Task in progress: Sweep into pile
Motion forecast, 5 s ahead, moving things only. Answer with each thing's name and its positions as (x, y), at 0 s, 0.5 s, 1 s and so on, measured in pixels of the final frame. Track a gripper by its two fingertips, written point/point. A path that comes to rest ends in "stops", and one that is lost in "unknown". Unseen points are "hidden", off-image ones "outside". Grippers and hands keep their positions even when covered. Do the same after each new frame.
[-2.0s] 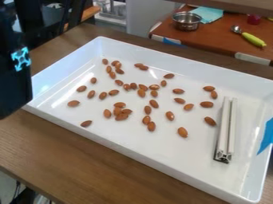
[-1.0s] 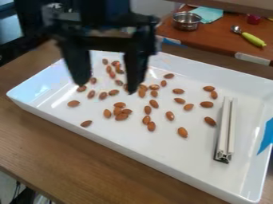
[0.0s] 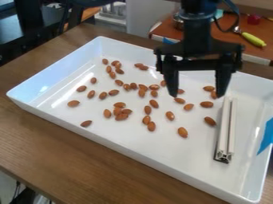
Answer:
silver metal bar: (227, 129) (227, 129) (225, 129) (220, 129) (215, 129) (203, 127) (171, 116) (152, 108) (113, 103) (90, 94) (67, 99)
brown almonds: (140, 96) (140, 96) (140, 96) (140, 96) (140, 96) (139, 96) (136, 95) (132, 94) (122, 91) (112, 88) (101, 90)
black robot gripper: (173, 97)/(220, 98) (187, 103)/(231, 105) (198, 113)/(238, 116) (199, 118)/(232, 121) (200, 123)/(226, 126) (193, 124)/(213, 127) (163, 114)/(181, 117) (144, 105)/(160, 109) (106, 98)/(122, 102) (84, 88)/(99, 94) (59, 92)/(74, 99)

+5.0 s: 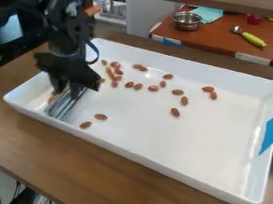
silver metal bar: (67, 99) (115, 82) (165, 84) (200, 100) (212, 100) (209, 102) (205, 103) (195, 103) (158, 96) (131, 90) (111, 90)
brown almonds: (101, 90) (98, 93) (96, 95) (96, 95) (96, 95) (96, 95) (96, 95) (95, 94) (90, 93) (85, 92) (79, 93)
black robot gripper: (59, 92)/(74, 99) (106, 76)/(124, 80) (155, 80)/(174, 82) (190, 98)/(210, 101) (203, 98)/(222, 101) (199, 100)/(218, 103) (196, 102)/(214, 105) (186, 102)/(203, 105) (149, 94)/(166, 96) (123, 86)/(139, 88) (103, 87)/(118, 88)

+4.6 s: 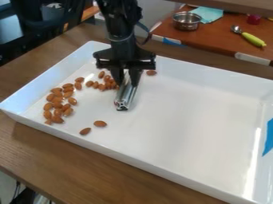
silver metal bar: (127, 89) (107, 90) (86, 92) (105, 97) (123, 102) (102, 111) (78, 106) (77, 96) (126, 78) (145, 82) (148, 86)
brown almonds: (84, 92) (78, 93) (71, 95) (72, 94) (73, 93) (72, 93) (71, 93) stops
black robot gripper: (119, 85)/(135, 86) (99, 87)/(114, 89) (78, 89)/(94, 91) (95, 93)/(112, 95) (113, 96)/(131, 99) (92, 106)/(109, 109) (69, 101)/(85, 104) (67, 89)/(84, 93) (116, 74)/(134, 75) (137, 80)/(154, 81) (141, 84)/(156, 86)

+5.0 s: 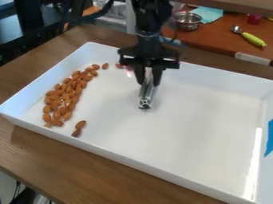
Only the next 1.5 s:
silver metal bar: (148, 86) (129, 83) (111, 80) (97, 77)
black robot gripper: (141, 84)/(156, 86) (122, 82)/(137, 82) (103, 79)/(118, 78) (87, 77)/(102, 75)

